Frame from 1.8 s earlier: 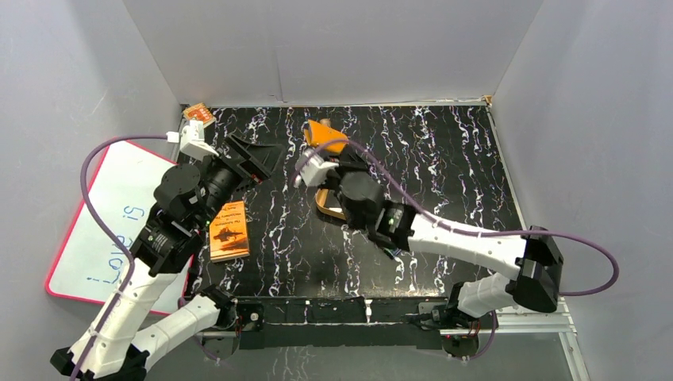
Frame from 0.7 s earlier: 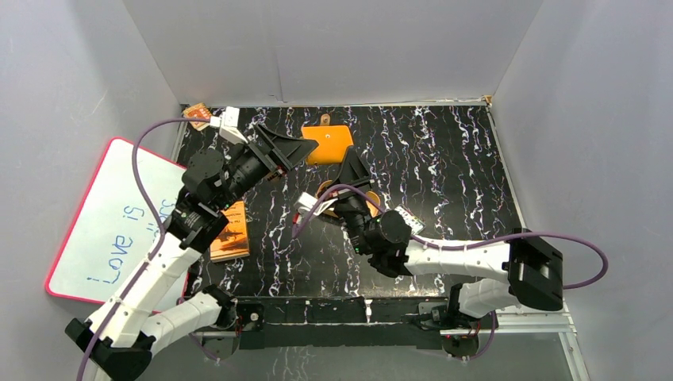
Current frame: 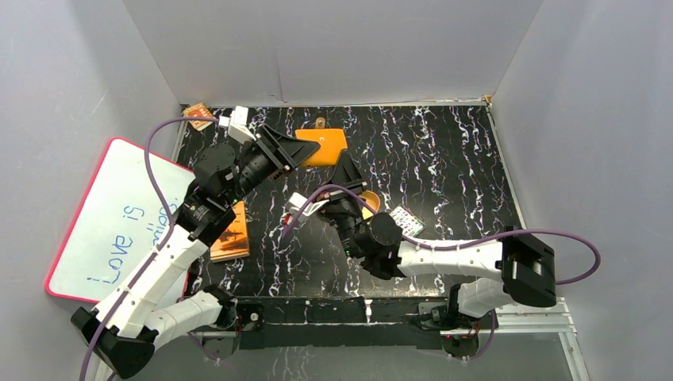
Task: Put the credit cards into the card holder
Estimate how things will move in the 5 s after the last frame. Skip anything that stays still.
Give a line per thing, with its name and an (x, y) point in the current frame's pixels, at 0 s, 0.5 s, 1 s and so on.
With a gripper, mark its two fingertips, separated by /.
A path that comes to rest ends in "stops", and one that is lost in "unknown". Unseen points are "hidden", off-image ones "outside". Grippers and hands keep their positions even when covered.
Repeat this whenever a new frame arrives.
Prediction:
orange leather card holder: (322, 146) (311, 154) (301, 181) (303, 213) (320, 224) stops
robot's left gripper: (311, 149)/(317, 144) (310, 150)/(311, 149) (291, 178)/(292, 177) (296, 214)/(297, 214) (318, 220)/(319, 220) stops
robot's right gripper: (342, 151)/(343, 150) (323, 171)/(335, 148) (335, 178)/(357, 149) (349, 186)/(364, 175) (361, 192)/(374, 177) (360, 200)/(369, 185) (338, 217)/(344, 201) (336, 208)/(339, 201) (336, 207)/(338, 202) stops

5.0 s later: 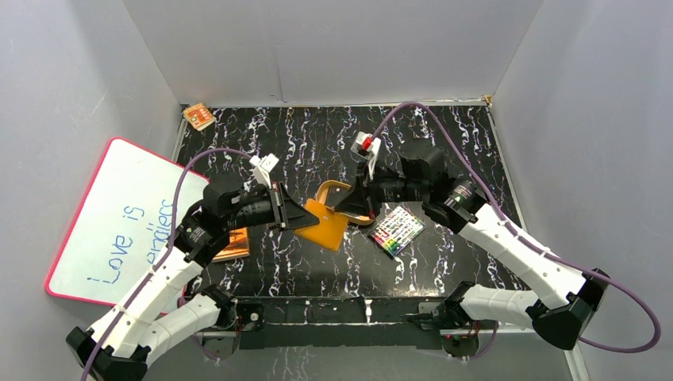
robot's right gripper: (335, 207)/(335, 207) (328, 212)/(328, 212) (324, 212)/(324, 212) (324, 213)/(324, 213) (321, 215)/(321, 215) (320, 216)/(320, 216) (319, 216)/(319, 216) (317, 217)/(317, 217) stops

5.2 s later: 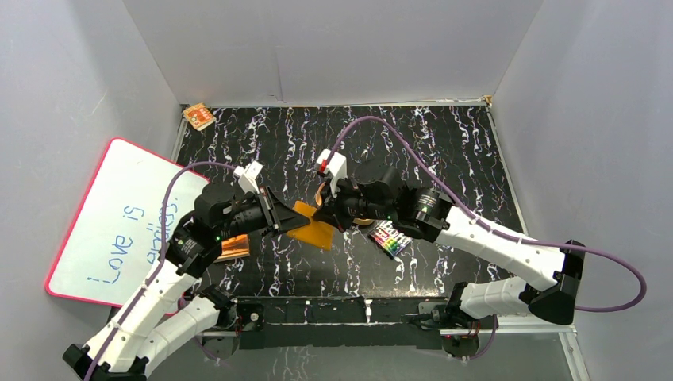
orange leather card holder: (310, 225) (310, 227) (309, 228) (308, 227) (306, 221) (306, 226) (307, 227) (306, 229) (304, 232) (304, 226) (301, 196)
robot's left gripper: (310, 220)/(310, 220) (308, 221)/(309, 220) (306, 225)/(307, 224) (306, 221)/(307, 221) (304, 218)/(305, 218) (304, 223)/(304, 223) (305, 223)/(305, 223) (301, 221)/(301, 222) (297, 224)/(297, 225) (299, 227)/(299, 228) (287, 205)/(291, 221)
robot's right gripper: (312, 218)/(312, 218) (310, 219)/(310, 219) (311, 223)/(311, 223) (310, 232)/(314, 225) (316, 232)/(326, 214) (314, 222)/(336, 197) (311, 221)/(333, 197) (323, 226)/(339, 199) (320, 244)/(329, 219) (312, 240)/(313, 233) (310, 230)/(310, 227)

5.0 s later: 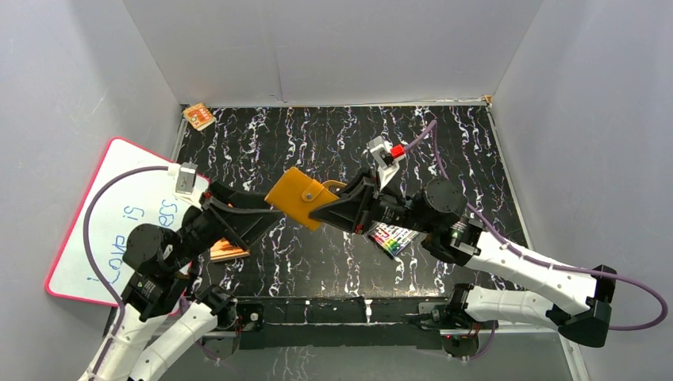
orange leather card holder: (302, 198) (296, 181) (297, 180) (297, 181) (297, 189) (299, 199) (299, 200) (298, 193) (297, 194) (294, 224) (302, 216)
robot's left gripper: (280, 195)/(284, 210) (294, 170)/(296, 183) (294, 174)/(294, 180) (295, 180)/(295, 181) (294, 188)/(294, 188) (298, 199)/(298, 200) (294, 197)/(292, 209) (297, 199)/(297, 199) (301, 205)/(301, 205) (295, 224)/(296, 224) (301, 216)/(302, 216)
robot's right gripper: (309, 210)/(310, 207) (302, 194)/(302, 190) (303, 193)/(303, 190) (303, 194)/(303, 191) (309, 211)/(311, 198) (314, 220)/(315, 210) (314, 214)/(314, 213) (310, 211)/(310, 209) (348, 214)/(374, 205) (362, 218)/(392, 212) (360, 222)/(390, 212)

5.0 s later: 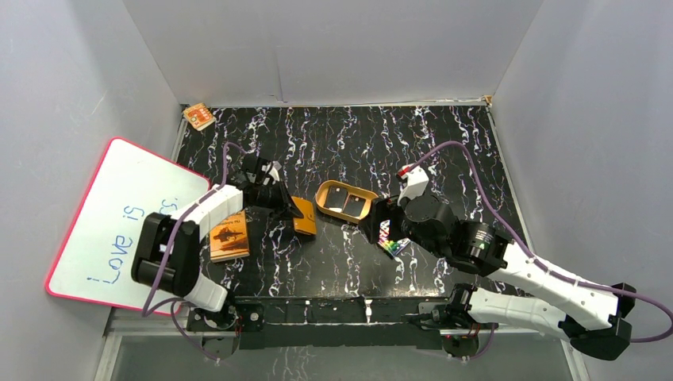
orange leather card holder: (303, 216) (303, 206) (298, 196) (297, 192) (296, 193) (296, 194) (296, 194) (296, 188) (297, 179) (297, 172) (293, 170)
robot's left gripper: (302, 216)/(303, 216) (302, 205)/(302, 205) (297, 192)/(297, 191) (292, 193)/(294, 192) (286, 198)/(293, 194) (279, 200)/(290, 194) (278, 205)/(290, 201) (297, 219)/(297, 219) (301, 208)/(301, 208) (293, 192)/(293, 192) (291, 187)/(291, 187)

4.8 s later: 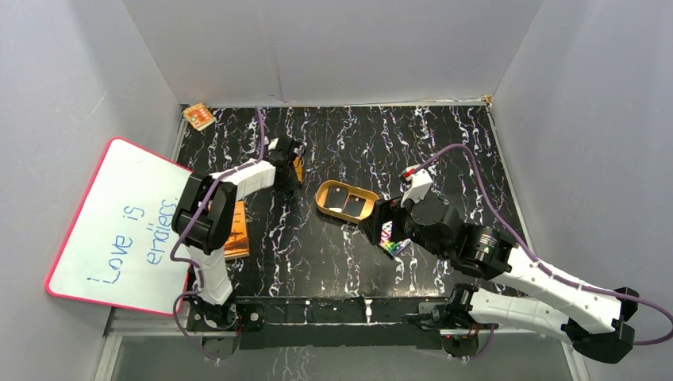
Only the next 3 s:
robot's left gripper: (290, 188)/(291, 188) (272, 186)/(291, 180) (259, 206)/(279, 194) (237, 159)/(265, 149) (226, 144)/(258, 135) (223, 114)/(258, 107) (222, 126)/(257, 119)
robot's right gripper: (360, 222)/(389, 212) (361, 219)/(391, 209) (352, 187)/(384, 186) (403, 111)/(440, 116) (448, 119)/(492, 123) (385, 94)/(431, 88) (361, 116)/(404, 100)

